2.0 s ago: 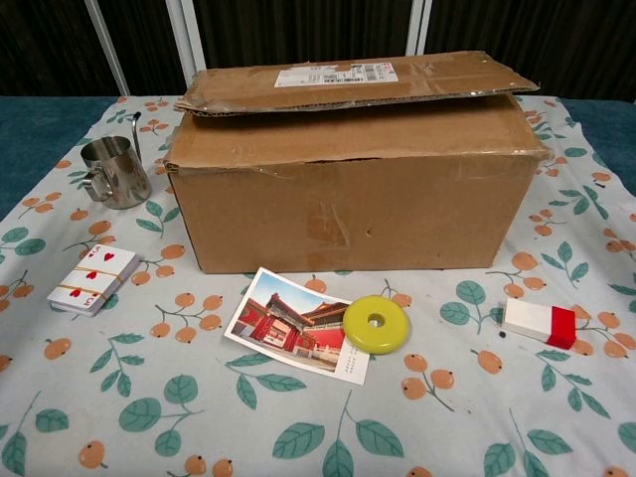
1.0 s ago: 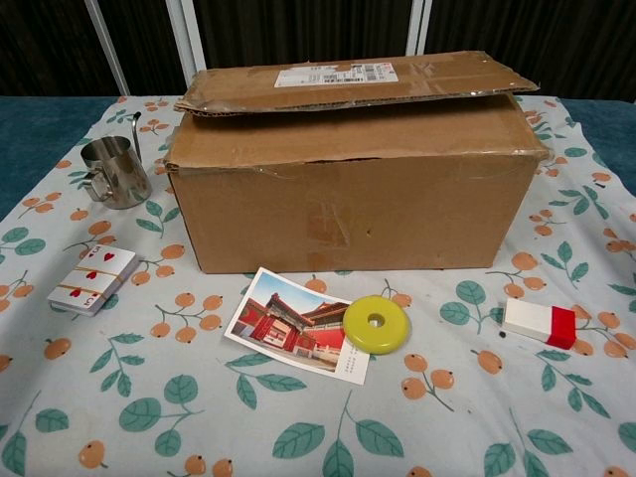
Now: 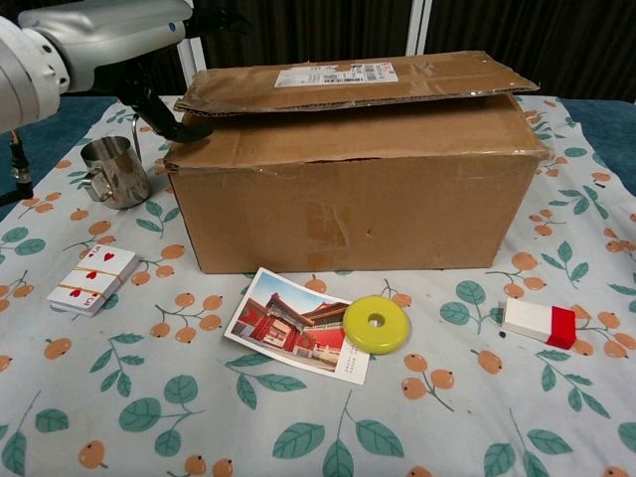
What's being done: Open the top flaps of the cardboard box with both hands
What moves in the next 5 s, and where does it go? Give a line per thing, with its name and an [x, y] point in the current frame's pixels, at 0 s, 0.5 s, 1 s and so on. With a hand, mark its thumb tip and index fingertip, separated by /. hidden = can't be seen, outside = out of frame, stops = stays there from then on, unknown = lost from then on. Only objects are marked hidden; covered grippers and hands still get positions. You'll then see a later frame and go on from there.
brown cardboard box: [355, 162] [355, 161] [353, 145] [353, 142] [354, 159] stops
left robot hand: [212, 129]/[250, 29] [229, 97]/[268, 6] outside outside outside outside outside outside outside outside outside
right robot hand: outside outside outside outside outside outside outside [437, 17]/[413, 23] [417, 40]/[395, 43] [427, 55]/[409, 63] [433, 46]/[414, 56]

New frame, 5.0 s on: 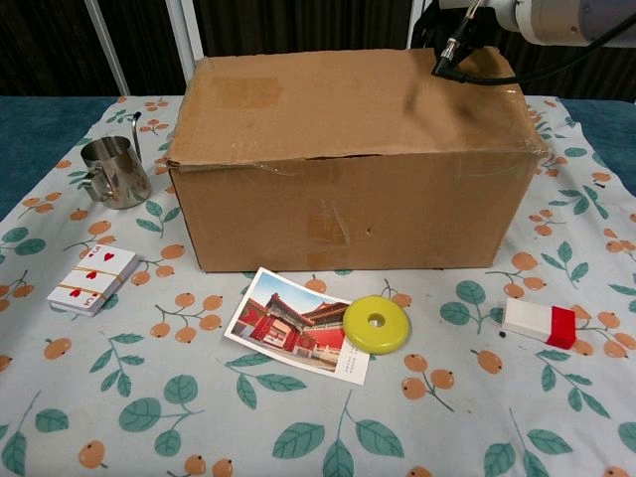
brown cardboard box: [355, 159] [354, 143] [354, 134] [354, 132] [353, 128] [357, 174] [359, 197] stops
left robot hand: outside outside outside outside outside outside outside [47, 112]/[117, 24] [210, 47]/[279, 20] [339, 66]/[386, 83] [361, 109]/[389, 135]
right robot hand: [433, 46]/[414, 56] [429, 12]/[413, 22] outside outside outside [518, 97]/[481, 74] outside outside outside outside outside

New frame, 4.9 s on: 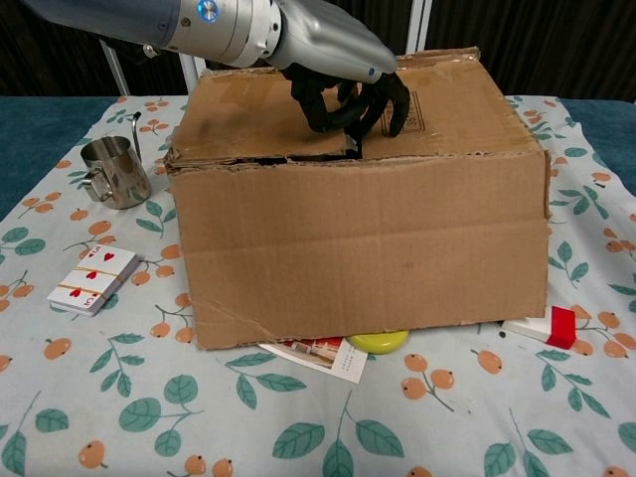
brown cardboard box: [359, 197] [347, 201] [345, 197] [345, 196] [337, 195] [327, 197] [333, 201] stops
left robot hand: [362, 109]/[393, 134] [360, 105]/[374, 136] [351, 41]/[369, 68] outside outside outside outside outside outside outside outside
right robot hand: outside outside outside outside outside outside outside outside [416, 22]/[361, 47] [290, 75]/[278, 126] [331, 88]/[324, 123]

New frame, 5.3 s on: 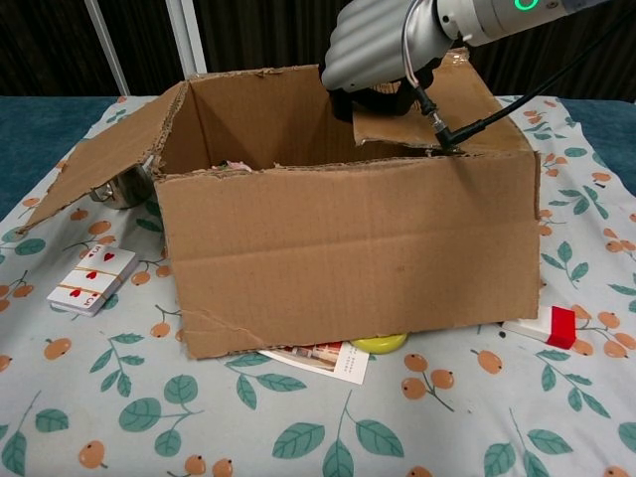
brown cardboard box: [333, 201] [333, 199] [364, 186] [369, 187] [369, 196] [371, 193] [384, 187] [388, 187] [389, 189] [380, 195] [379, 196]
right robot hand: [356, 95]/[352, 121] [374, 47]/[371, 74] [443, 3]/[437, 27] [437, 1]/[441, 19] [460, 1]/[465, 18] outside outside outside outside outside outside

